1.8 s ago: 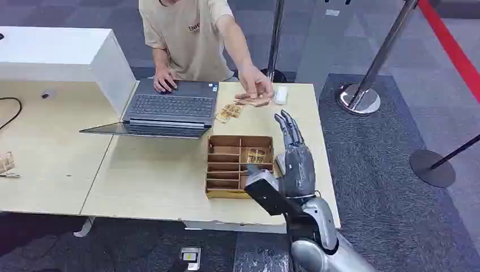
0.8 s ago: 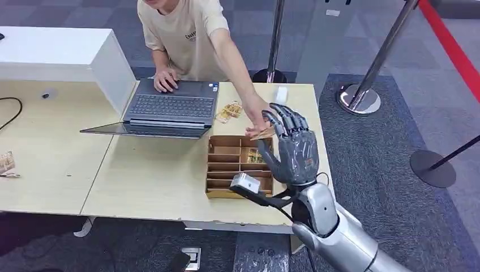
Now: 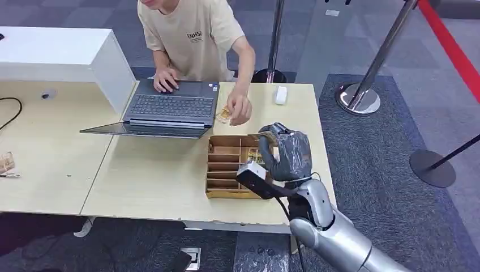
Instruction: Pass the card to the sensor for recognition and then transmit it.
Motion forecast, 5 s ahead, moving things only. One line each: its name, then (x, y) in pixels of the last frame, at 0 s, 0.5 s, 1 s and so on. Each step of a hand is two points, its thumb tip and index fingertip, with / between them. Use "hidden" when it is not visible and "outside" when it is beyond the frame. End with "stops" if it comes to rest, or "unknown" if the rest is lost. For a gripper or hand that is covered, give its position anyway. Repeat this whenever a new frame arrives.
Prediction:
gold patterned card: (262, 135) (280, 119) (310, 124) (305, 144) (303, 159) (303, 162) (290, 131) (269, 81) (256, 51) hidden (242, 114)
robot hand: (263, 137)/(259, 131) (282, 123)/(277, 112) (313, 127)/(317, 113) (307, 146)/(311, 136) (306, 160)/(310, 150) (307, 164)/(311, 152) (292, 134)/(295, 121) (269, 85)/(270, 71) (251, 69)/(249, 56) (245, 93)/(246, 66) (239, 123)/(251, 74)
human hand on the right: (229, 111)/(233, 122) (226, 97)/(235, 106) (229, 110)/(231, 116) (228, 112)/(232, 117) (222, 115)/(227, 120) (228, 112)/(232, 119) (242, 109)/(241, 119) (253, 111)/(245, 121) (253, 104)/(246, 115) (237, 99)/(239, 111) (228, 109)/(237, 121)

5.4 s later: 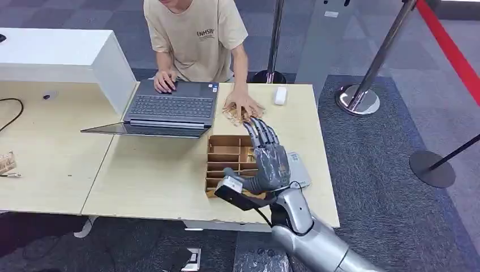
gold patterned card: (245, 113) (239, 113) (237, 109) stops
gold patterned card: (256, 172) (256, 172) (256, 172) (256, 172) (256, 172) (256, 172) (256, 172) (255, 172) (256, 170) (254, 150) (239, 93)
robot hand: (227, 171)/(245, 123) (233, 184)/(243, 140) (238, 180)/(242, 138) (241, 175)/(242, 140) (244, 176)/(243, 148) (247, 179)/(245, 150) (250, 180)/(248, 154) (253, 178)/(251, 160) (255, 173)/(254, 163) (256, 153)/(255, 144) (250, 94)/(247, 86)
human hand on the right: (224, 107)/(239, 119) (223, 111)/(229, 121) (224, 106)/(230, 114) (225, 105)/(231, 113) (224, 111)/(230, 118) (225, 110)/(231, 116) (223, 109)/(229, 117) (221, 110)/(228, 118) (222, 111)/(228, 119) (227, 108)/(231, 118) (226, 102)/(231, 113)

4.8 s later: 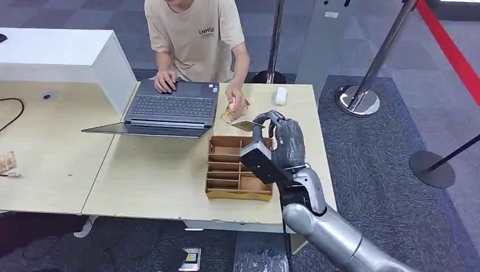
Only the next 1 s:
gold patterned card: (248, 125) (226, 44) hidden
robot hand: (257, 128)/(254, 121) (241, 44)/(237, 33) (221, 86)/(213, 77)
human hand on the right: (230, 102)/(233, 116) (219, 102)/(227, 109) (215, 89)/(222, 99)

